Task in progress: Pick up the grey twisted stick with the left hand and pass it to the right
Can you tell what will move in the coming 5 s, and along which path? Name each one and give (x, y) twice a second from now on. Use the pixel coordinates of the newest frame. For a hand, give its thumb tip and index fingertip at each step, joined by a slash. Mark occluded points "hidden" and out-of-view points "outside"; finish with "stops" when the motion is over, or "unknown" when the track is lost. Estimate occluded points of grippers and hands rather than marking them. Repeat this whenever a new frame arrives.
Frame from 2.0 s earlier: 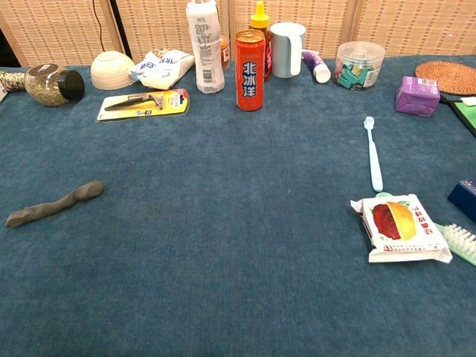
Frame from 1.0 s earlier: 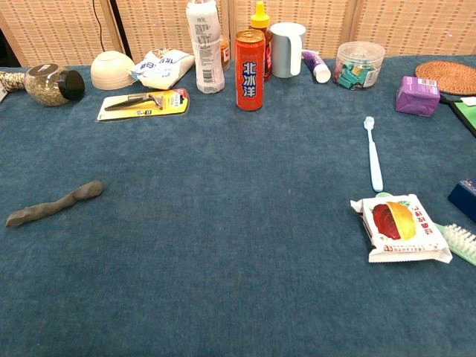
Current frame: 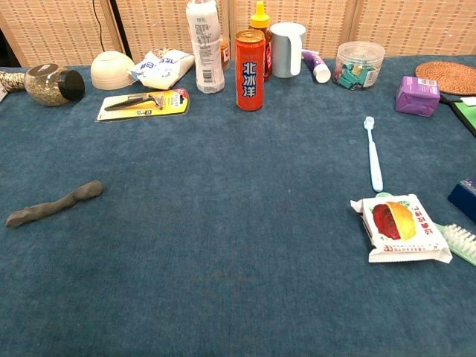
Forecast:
grey twisted stick: (56, 205) (56, 205) (56, 205) (56, 205) (57, 205) (57, 205) (55, 205) (57, 208) (57, 208) (50, 197) (47, 165)
left robot hand: outside (0, 204)/(0, 190) (1, 216)/(13, 203) (8, 222)/(21, 208) (13, 225)/(27, 208) (17, 225)/(29, 208) (16, 229)/(27, 212) (19, 230)/(29, 213) (17, 222)/(29, 211) (8, 202)/(23, 195) (1, 161)/(18, 154)

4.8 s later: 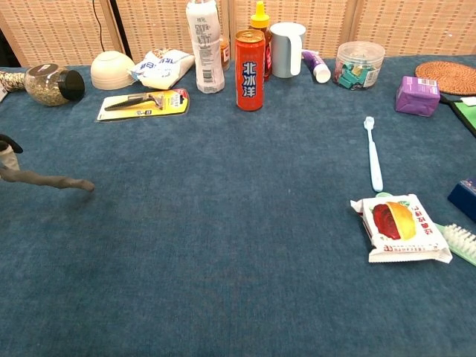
grey twisted stick: (45, 180) (49, 142) (69, 103) (103, 77) (141, 65) (174, 54) (201, 51) (223, 61) (238, 67) (243, 65) (242, 65)
left robot hand: (0, 180)/(15, 172) (4, 132)/(22, 128) (24, 86)/(45, 84) (60, 54)/(80, 55) (101, 40)/(119, 40) (134, 26)/(151, 28) (160, 22)/(177, 24) (185, 32)/(201, 34) (204, 38)/(218, 39) (212, 39)/(225, 42) (213, 43)/(227, 45)
right robot hand: outside outside outside (466, 65)/(433, 31) (416, 81)/(388, 50) (355, 102)/(333, 75) (314, 113)/(296, 90) (285, 115)/(270, 94) (269, 113)/(257, 92) (266, 118)/(254, 101) (260, 118)/(252, 106)

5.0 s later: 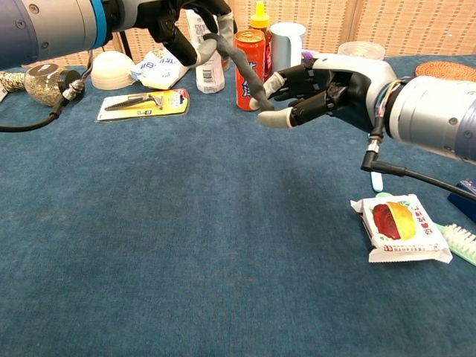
grey twisted stick: (242, 65) (246, 67) (245, 65) (241, 67) (238, 69) (238, 73) (238, 74) (236, 73) (236, 72) (237, 69) (235, 65)
left robot hand: (213, 43)/(227, 45) (217, 45)/(231, 47) (216, 43)/(230, 45) (210, 43)/(225, 45) (206, 44)/(220, 46) (205, 49)/(219, 52) (204, 50)/(218, 53) (201, 46)/(214, 48) (200, 44)/(214, 46) (195, 36)/(209, 37) (175, 16)/(187, 17)
right robot hand: (260, 118)/(252, 106) (258, 118)/(254, 108) (260, 118)/(256, 109) (263, 119)/(256, 109) (265, 120)/(257, 110) (264, 122)/(257, 114) (264, 121)/(258, 115) (266, 119)/(260, 115) (269, 118)/(262, 115) (278, 115)/(269, 113) (289, 116)/(280, 115)

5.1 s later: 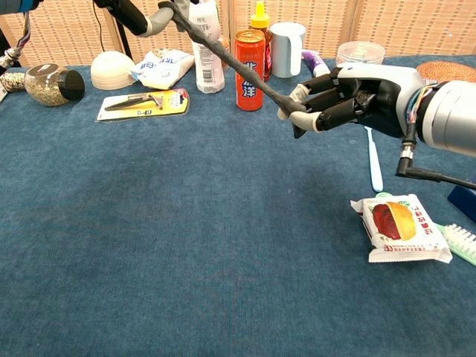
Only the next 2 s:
grey twisted stick: (235, 64) (264, 86) (290, 128) (298, 127) (303, 127)
left robot hand: (170, 12)/(182, 13) (149, 0)/(163, 0) outside outside (100, 0)/(116, 0)
right robot hand: (292, 116)/(282, 115) (316, 107)/(299, 114) (327, 105)/(310, 115) (332, 106)/(315, 116) (335, 106)/(318, 117)

